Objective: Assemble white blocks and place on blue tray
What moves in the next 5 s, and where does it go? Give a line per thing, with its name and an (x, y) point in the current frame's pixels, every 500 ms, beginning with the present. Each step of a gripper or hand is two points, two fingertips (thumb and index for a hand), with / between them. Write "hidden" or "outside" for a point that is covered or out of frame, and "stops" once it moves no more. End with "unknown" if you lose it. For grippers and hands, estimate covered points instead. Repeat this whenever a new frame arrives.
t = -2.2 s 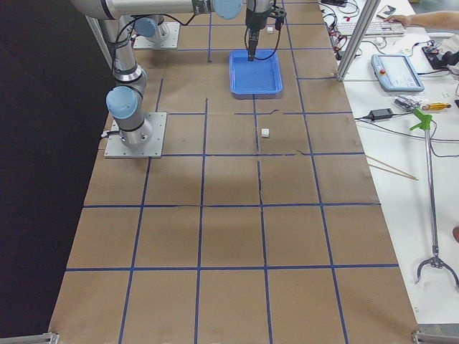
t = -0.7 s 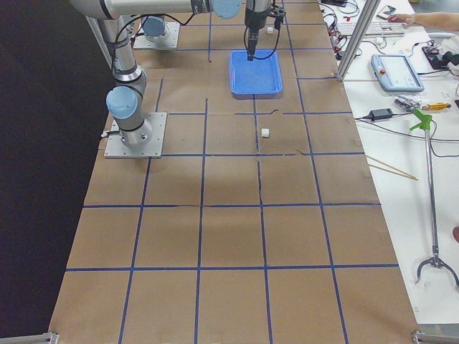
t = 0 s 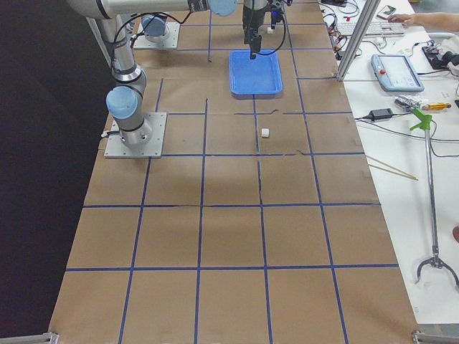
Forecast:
small white block: (270, 30) hidden hidden hidden (269, 43) (266, 50) (261, 59) (257, 62) (254, 66) (252, 68) (251, 69)
robot's left gripper: (272, 19)/(272, 27) (271, 24)/(271, 32) (270, 27)/(270, 30) (272, 24)/(271, 27) (270, 39)/(266, 41) (268, 49)/(262, 50) (261, 62)/(255, 62) (255, 66)/(249, 66) (255, 66)/(249, 66) (254, 67)/(248, 67) (262, 61)/(247, 61)
robot's right gripper: (247, 44)/(252, 58) (243, 49)/(258, 60) (248, 63)/(269, 69) (263, 84)/(286, 88) (265, 98)/(286, 103) (256, 110)/(276, 113) (256, 116)/(275, 117) (257, 126)/(275, 128) (255, 130)/(273, 133) stops

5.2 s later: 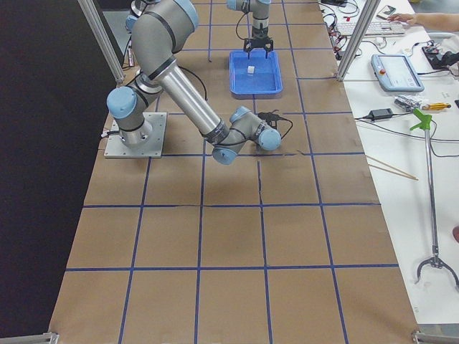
human hand: (402, 23)/(388, 19) (411, 25)/(400, 20) (420, 26)/(411, 22) (420, 28)/(414, 23) (422, 29)/(417, 24) (425, 30)/(420, 25) (427, 31)/(424, 26) (432, 32)/(428, 28) (437, 33)/(432, 30) (440, 34)/(435, 32) outside
robot's left gripper: (266, 54)/(249, 54) (261, 18)/(245, 21) outside/(236, 3) outside outside outside outside outside outside outside outside
robot's right gripper: (256, 131)/(268, 133) (259, 131)/(266, 132) (262, 124)/(269, 124) (258, 103)/(266, 103) (252, 86)/(259, 86) (254, 76)/(261, 76) (256, 73)/(262, 73) (252, 72)/(259, 72) (249, 73)/(255, 74) stops

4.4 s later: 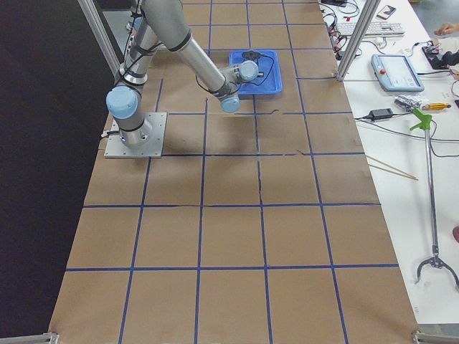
human hand: (440, 34)/(435, 32) outside outside (438, 32)/(432, 29) outside outside outside (450, 34)/(445, 31) (444, 45)/(438, 42) (439, 50)/(431, 46) (432, 39)/(425, 34)

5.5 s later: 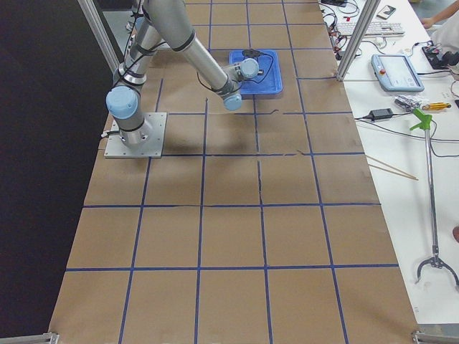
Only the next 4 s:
robot's right gripper: (246, 72)/(253, 72) (245, 72)/(254, 73) (247, 71)/(256, 72) (248, 70)/(257, 71) (250, 62)/(265, 66) (246, 65)/(262, 74) (249, 69)/(259, 81) (248, 51)/(249, 65) (247, 45)/(249, 58)

